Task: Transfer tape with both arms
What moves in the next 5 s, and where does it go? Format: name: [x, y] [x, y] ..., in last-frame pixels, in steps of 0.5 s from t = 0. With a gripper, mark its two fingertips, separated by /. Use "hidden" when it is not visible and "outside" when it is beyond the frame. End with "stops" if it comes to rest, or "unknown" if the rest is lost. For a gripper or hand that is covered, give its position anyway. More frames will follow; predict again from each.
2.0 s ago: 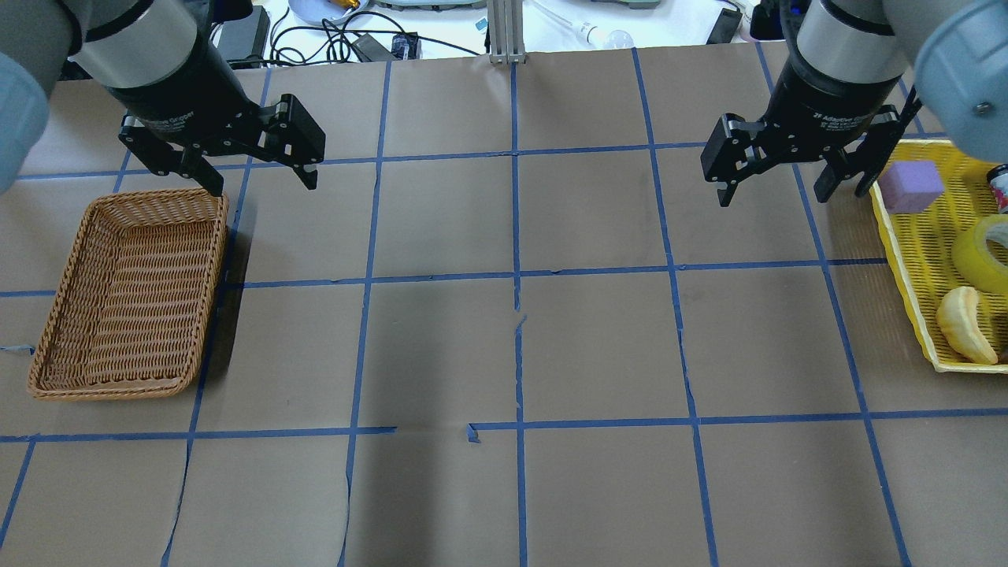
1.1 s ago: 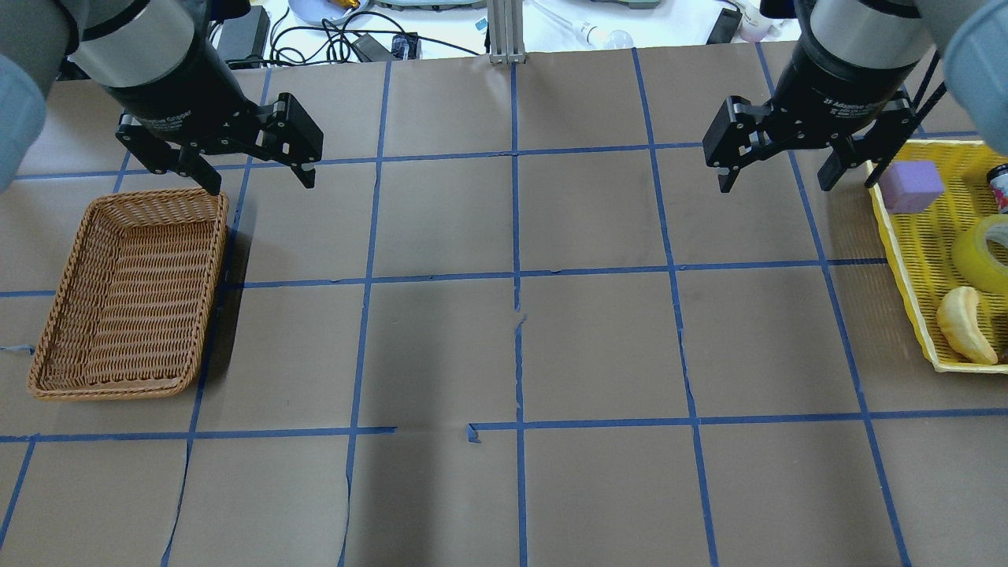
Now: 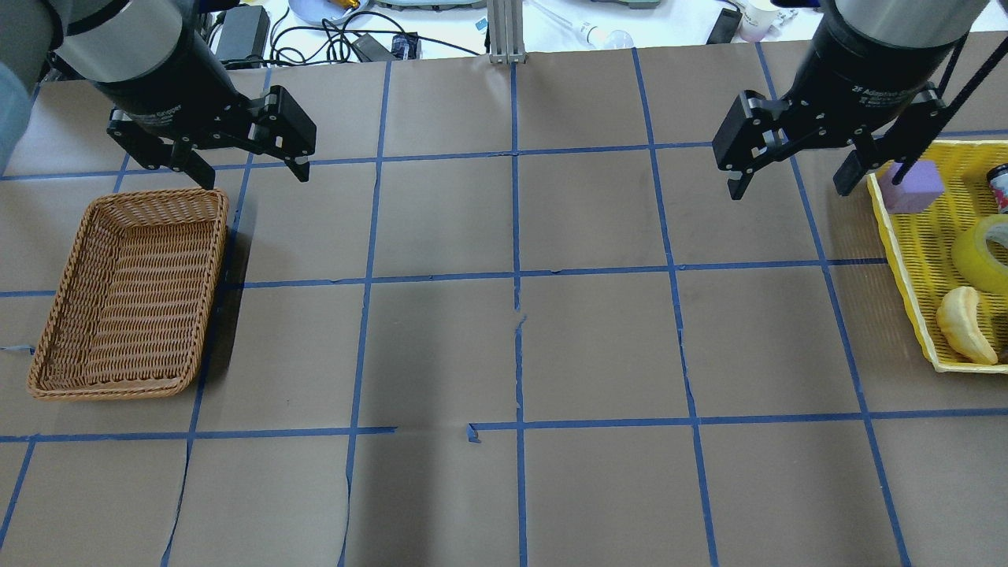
yellow tape roll: [991, 254] [991, 254] [991, 254] [991, 254] [991, 254] [991, 254] [991, 254] [992, 249] [997, 229] [1003, 208] [875, 197]
robot's right gripper: [736, 192]/[834, 189] [740, 208]/[838, 204] [743, 210]/[841, 206] [760, 191]/[859, 184] [866, 157]/[956, 151] [976, 189]/outside [960, 242]/outside [952, 259]/outside [969, 258]/[989, 253] [997, 217]/outside [856, 178]/[872, 176]

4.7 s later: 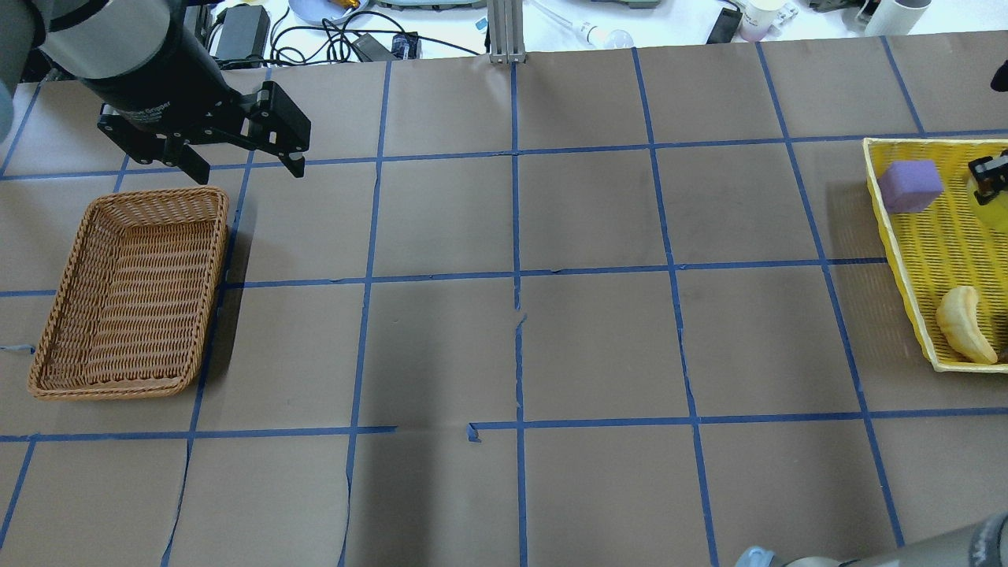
yellow tape roll: [1005, 202] [811, 195] [617, 189] [520, 201] [501, 208] [498, 209] [498, 209] [498, 209] [498, 209] [459, 204] [411, 197]
robot's left gripper: [212, 178]/[298, 170] [212, 178]/[298, 171] [216, 185]/[300, 178] [241, 243]/[307, 237] [296, 295]/[349, 282] [356, 297]/[397, 265] [385, 276]/[419, 236] [420, 247]/[453, 205] [454, 240]/[488, 204] [473, 235]/[488, 220] [412, 199]/[424, 194]
robot's right gripper: [980, 199]/[996, 196] [773, 178]/[789, 177] [559, 180]/[573, 181] [485, 190]/[497, 193] [468, 193]/[489, 197] [519, 155]/[580, 159] [665, 147]/[737, 143] [737, 163]/[819, 154] [743, 165]/[828, 154] [711, 165]/[797, 153] [710, 162]/[799, 152]

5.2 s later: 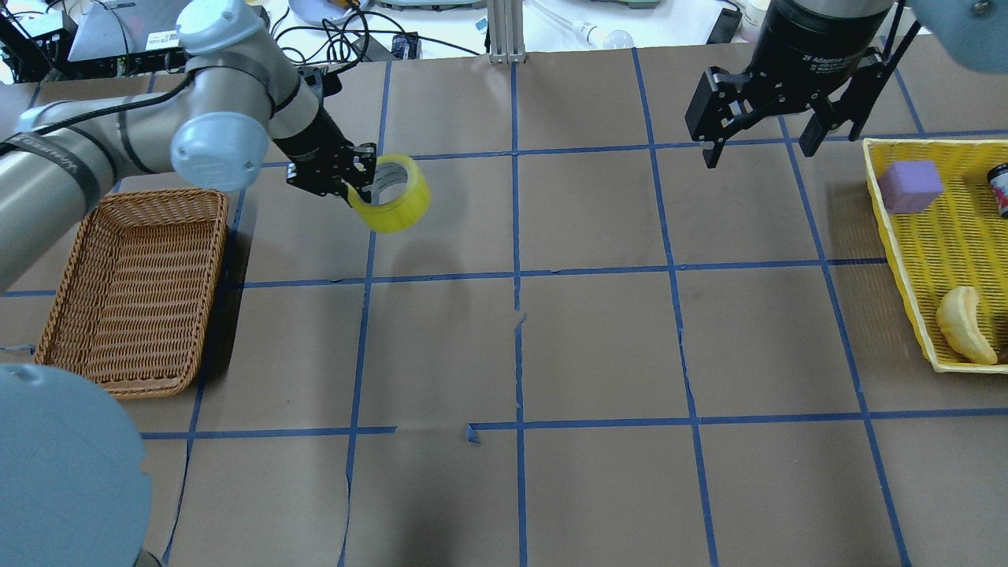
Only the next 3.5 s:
yellow tape roll: [389, 194] [247, 228] [147, 264] [151, 285] stops
robot's left gripper: [358, 202]/[370, 199] [206, 227]/[218, 228] [112, 259]/[124, 260] [106, 263]/[142, 268] [155, 167]/[219, 176] [265, 133]/[347, 132] [288, 158]/[370, 157] [298, 159]/[377, 158]

